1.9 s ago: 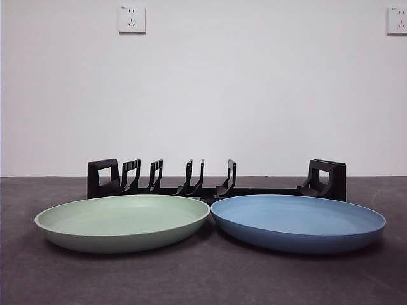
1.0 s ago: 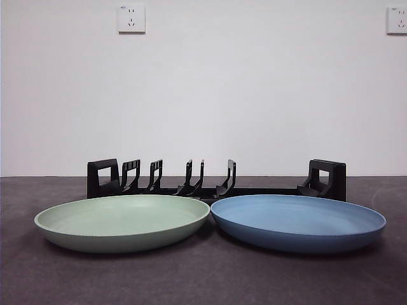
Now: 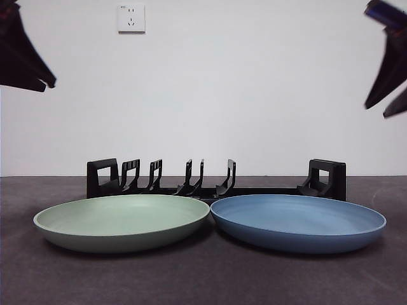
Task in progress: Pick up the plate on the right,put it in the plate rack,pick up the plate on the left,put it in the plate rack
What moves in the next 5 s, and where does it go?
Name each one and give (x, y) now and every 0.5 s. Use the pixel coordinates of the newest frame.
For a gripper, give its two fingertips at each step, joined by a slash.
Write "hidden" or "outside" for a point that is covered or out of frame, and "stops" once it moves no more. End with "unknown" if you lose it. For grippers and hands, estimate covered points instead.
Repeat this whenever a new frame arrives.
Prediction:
blue plate: (298, 224) (298, 224) (299, 224) (299, 205) (289, 130) (277, 116) (245, 124) (219, 75) (182, 56) (152, 90) (154, 112)
left gripper: (54, 85)/(45, 90) (84, 45)/(59, 60) outside (178, 44)/(168, 44) (247, 98)/(257, 90) (251, 133)/(262, 126) (248, 130)/(259, 122) (244, 59)/(247, 53) (198, 14)/(193, 15) (162, 42)/(156, 43) (166, 65)/(161, 66)
right gripper: (366, 107)/(384, 116) (338, 155)/(379, 176) (353, 217)/(382, 226) (369, 203)/(375, 206) (364, 129)/(371, 136) (355, 121)/(363, 130) (328, 79)/(350, 99) (344, 1)/(387, 28) (359, 0)/(398, 23) (356, 0)/(399, 24) (354, 1)/(401, 25)

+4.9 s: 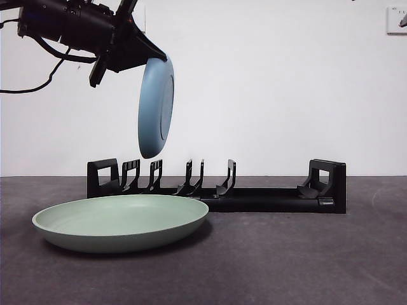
blue plate: (156, 107) (150, 126) (146, 142) stops
green plate: (121, 224) (121, 224) (121, 224) (121, 224) (121, 224) (121, 224) (121, 224) (124, 221) (134, 227) (183, 144) (227, 78)
left gripper: (167, 60)/(161, 60) (166, 80)/(160, 79) (166, 97)/(160, 96) (170, 100)/(158, 104) (167, 59)/(140, 76) (159, 9)/(133, 27) outside outside outside (171, 20)/(185, 8) (221, 101)/(237, 92)
right gripper: (354, 0)/(400, 25) (355, 2)/(403, 25) (357, 3)/(405, 26) (357, 4)/(405, 27) (339, 17)/(384, 46) (274, 87)/(310, 120) (201, 189)/(231, 211) (206, 218)/(216, 223) (225, 215)/(230, 216) (269, 131)/(275, 132) (313, 68)/(319, 72)

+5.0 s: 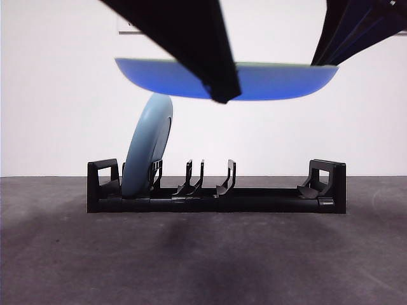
green plate: (226, 79) (238, 72) (249, 67) (259, 45) (245, 34) (236, 65) (231, 103) (227, 132) (223, 150) (227, 146) (227, 146)
left gripper: (221, 102)/(237, 93) (229, 88)/(243, 79) (237, 76)/(251, 67) (275, 26)/(284, 17) outside outside (245, 54)/(240, 55) (244, 86)/(239, 86) (245, 105)/(237, 107) (255, 77)/(235, 94) (245, 0)/(226, 27)
right gripper: (312, 69)/(319, 72) (323, 53)/(330, 58) (331, 36)/(342, 42) outside outside outside outside outside outside outside outside

